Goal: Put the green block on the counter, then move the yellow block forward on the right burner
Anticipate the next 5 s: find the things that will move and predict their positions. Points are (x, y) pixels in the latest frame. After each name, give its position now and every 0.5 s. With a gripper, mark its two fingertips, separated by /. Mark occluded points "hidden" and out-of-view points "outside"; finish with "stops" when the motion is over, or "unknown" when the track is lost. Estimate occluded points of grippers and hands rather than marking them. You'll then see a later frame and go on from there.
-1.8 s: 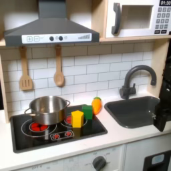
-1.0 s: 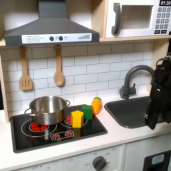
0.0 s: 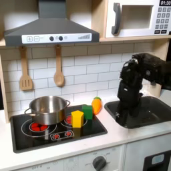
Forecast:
gripper: (119, 124)/(129, 116) (108, 124)/(116, 116) (105, 123)/(112, 114) (104, 117)/(111, 108) (96, 115)/(103, 106) (91, 113)/(96, 104) (92, 114)/(97, 105) (89, 113)/(93, 105) (85, 112)/(89, 103) (84, 114)/(87, 106) (84, 113)/(86, 109)

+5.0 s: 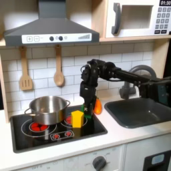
green block: (87, 111) (92, 113) (97, 114) (107, 116) (121, 117) (122, 118) (119, 120) (116, 121) (116, 122) (115, 124) (114, 125)
gripper: (84, 113)/(86, 109) (88, 115)/(90, 111) (94, 116)/(97, 111) (102, 119)/(106, 115) (117, 119)/(123, 115) (118, 120)/(124, 117) (115, 122)/(120, 119) (111, 123)/(117, 121) (110, 123)/(116, 121) (110, 126)/(116, 124) (109, 128)/(115, 126)

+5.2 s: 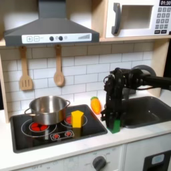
gripper: (108, 128)/(115, 126) (106, 129)/(118, 124) (105, 123)/(117, 117) (101, 115)/(112, 109) (99, 115)/(105, 108) (94, 113)/(100, 106) (81, 112)/(86, 104) (76, 113)/(80, 105) (78, 116)/(82, 108) (79, 118)/(83, 110) (75, 116)/(79, 107)

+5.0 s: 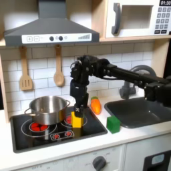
yellow block: (77, 119) (77, 119) (77, 119) (77, 119) (77, 120) (77, 120) (77, 119) (79, 116) (81, 113) (87, 116) (91, 120)
gripper: (75, 116)/(79, 107) (74, 116)/(77, 108) (72, 118)/(74, 109) (73, 120)/(75, 111) (73, 121)/(75, 112) (73, 124)/(75, 116) (73, 124)/(75, 118) (75, 122)/(78, 116) (75, 117)/(80, 111) (80, 120)/(86, 114) (86, 126)/(92, 119)

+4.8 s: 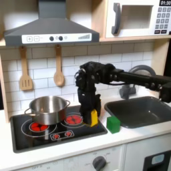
yellow block: (91, 118) (91, 121) stops
gripper: (85, 123)/(91, 116) (85, 126)/(91, 120) (84, 126)/(91, 120) (83, 126)/(90, 121) (83, 127)/(90, 121) (82, 129)/(92, 121) (83, 126)/(92, 119) (84, 118)/(93, 111) (85, 111)/(94, 104) (90, 100)/(99, 92) (97, 103)/(107, 94)

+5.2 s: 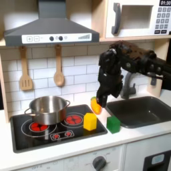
gripper: (100, 105)/(111, 96) (113, 110)/(125, 101) (118, 113)/(130, 104) (119, 114)/(129, 107) (118, 112)/(119, 111) (112, 109)/(112, 109) (109, 105)/(109, 105) (110, 98)/(110, 98) (107, 96)/(107, 96) (103, 103)/(110, 97) (100, 105)/(113, 95)

